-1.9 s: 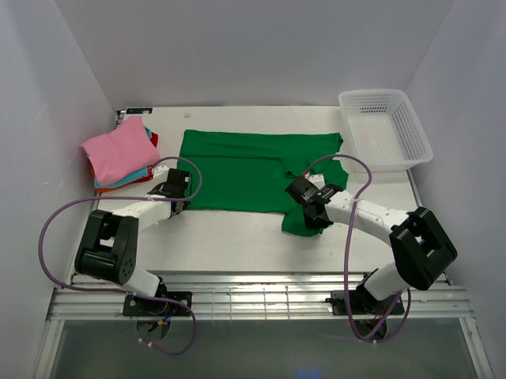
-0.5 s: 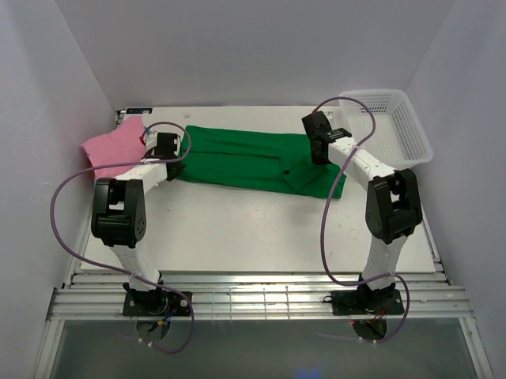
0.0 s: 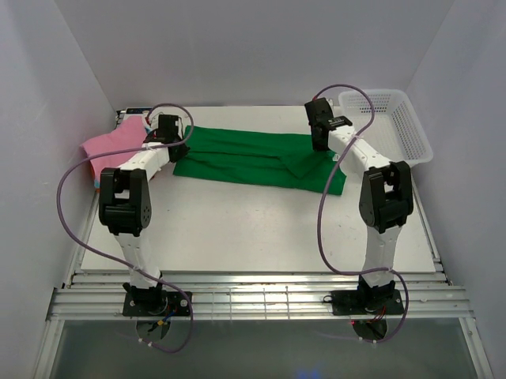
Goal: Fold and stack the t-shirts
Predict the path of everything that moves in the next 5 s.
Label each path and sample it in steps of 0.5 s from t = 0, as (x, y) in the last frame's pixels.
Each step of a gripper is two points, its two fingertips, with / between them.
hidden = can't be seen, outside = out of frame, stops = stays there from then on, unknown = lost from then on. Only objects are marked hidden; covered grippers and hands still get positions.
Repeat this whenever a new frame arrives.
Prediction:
robot's left gripper: (182, 154)/(182, 154) (184, 158)/(184, 158) (183, 157)/(183, 157) (180, 148)/(180, 148) (182, 150)/(182, 150) (172, 137)/(186, 128) (182, 123)/(182, 123) (201, 149)/(201, 149) (200, 151)/(200, 151) (198, 154)/(198, 154) (195, 161)/(195, 161)
robot's right gripper: (327, 148)/(327, 148) (327, 143)/(328, 143) (330, 143)/(330, 143) (330, 141)/(331, 141) (330, 143)/(330, 143) (329, 142)/(336, 141) (330, 132)/(336, 132) (303, 158)/(308, 157) (294, 158)/(299, 157) (298, 159)/(299, 159) (296, 149)/(297, 148)

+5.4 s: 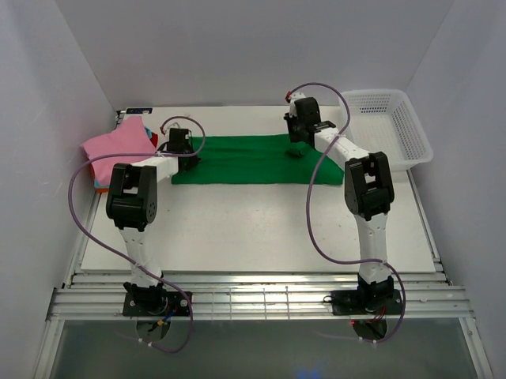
green t-shirt: (259, 159) (259, 160) (260, 160) (260, 160) (258, 163) (255, 167) (256, 180) (262, 193) (266, 202) stops
robot's left gripper: (196, 163)/(196, 163) (197, 163)/(197, 163) (203, 131)/(203, 131) (227, 163)/(227, 163) (222, 174)/(222, 174) (220, 185)/(220, 185) (227, 203)/(227, 203) (246, 225)/(246, 225) (258, 234)/(258, 234) (258, 234)/(258, 234) (253, 240)/(253, 240)
robot's right gripper: (291, 136)/(295, 135) (298, 133)/(301, 132) (294, 149)/(295, 149) (293, 158)/(294, 158) (295, 151)/(295, 151) (290, 143)/(290, 143) (306, 135)/(308, 135) (311, 175)/(313, 174) (308, 179)/(309, 179) (304, 172)/(304, 172) (298, 166)/(298, 166)

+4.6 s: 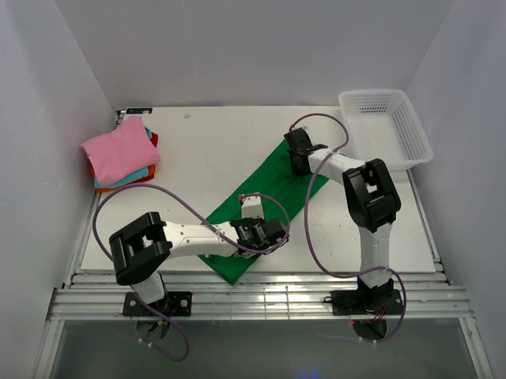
robot's left gripper: (258, 235)/(258, 235) (254, 240)/(254, 240) (268, 239)/(268, 239) (286, 236)/(286, 236) (296, 230)/(296, 230) (282, 157)/(303, 158) (235, 201)/(255, 202) (230, 240)/(249, 239) (228, 269)/(248, 269) stops
robot's right gripper: (303, 172)/(303, 172) (295, 165)/(296, 165) (282, 157)/(283, 157) (276, 153)/(277, 153) (274, 144)/(275, 144) (284, 115)/(294, 111) (307, 171)/(318, 169) (301, 240)/(312, 239) (302, 264)/(315, 263) (305, 273)/(317, 273) (304, 270)/(315, 270)

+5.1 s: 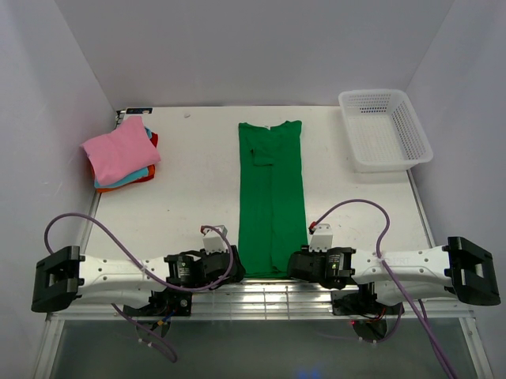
green t-shirt: (272, 201) (272, 201) (272, 201) (272, 201) (272, 201) (272, 201) (272, 196) (271, 185) (271, 179) (271, 174) (271, 171)
robot's left gripper: (227, 272)/(244, 271) (233, 272)/(248, 272) (235, 273)/(249, 272) (239, 272)/(248, 272) (243, 273)/(243, 273) (244, 271)/(244, 271) (247, 253)/(247, 253) (242, 226)/(242, 226) (252, 205)/(252, 205) (249, 183)/(249, 183) (250, 179)/(250, 179)
robot's right gripper: (304, 269)/(314, 269) (301, 268)/(310, 268) (304, 270)/(311, 269) (304, 270)/(309, 270) (306, 270)/(306, 270) (306, 269)/(306, 269) (304, 251)/(304, 251) (308, 228)/(309, 228) (301, 208)/(301, 208) (296, 188)/(297, 188) (297, 182)/(297, 182)

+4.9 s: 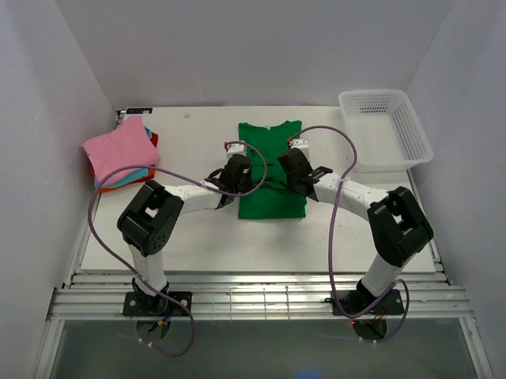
robot's left gripper: (250, 180)/(250, 180) (250, 172)/(250, 172) (238, 175)/(255, 173) (246, 143)/(246, 143) (257, 191)/(257, 191) (264, 192)/(264, 192) (263, 201)/(263, 201) (263, 203)/(263, 203) (262, 203)/(262, 203) (268, 188)/(268, 188) (276, 195)/(276, 195)
robot's right gripper: (297, 183)/(297, 183) (295, 174)/(295, 174) (293, 178)/(300, 177) (295, 150)/(297, 150) (276, 179)/(276, 179) (271, 185)/(271, 185) (269, 183)/(269, 183) (268, 168)/(268, 168) (277, 144)/(278, 144) (287, 164)/(287, 164) (284, 182)/(284, 182)

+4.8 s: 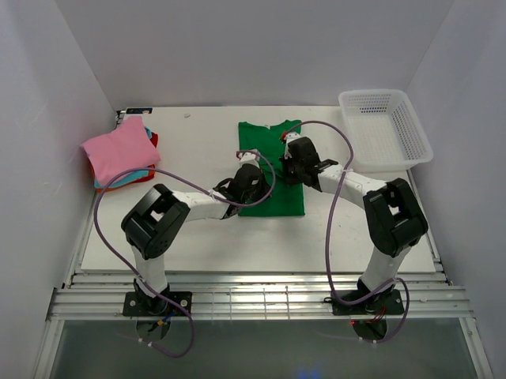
robot's left gripper: (272, 190)/(272, 190) (279, 200)/(279, 200) (278, 203)/(278, 203) (278, 204)/(278, 204) (263, 179)/(286, 179) (228, 212)/(251, 211) (228, 213)/(251, 212) (234, 208)/(256, 206) (239, 206)/(260, 205) (240, 209)/(255, 208) (246, 211)/(246, 211)
robot's right gripper: (285, 178)/(285, 178) (284, 184)/(284, 184) (282, 175)/(282, 175) (287, 157)/(287, 157) (297, 159)/(309, 157) (301, 206)/(311, 205) (297, 204)/(308, 203) (296, 206)/(307, 205) (295, 206)/(305, 206) (296, 206)/(303, 206) (299, 207)/(299, 207)

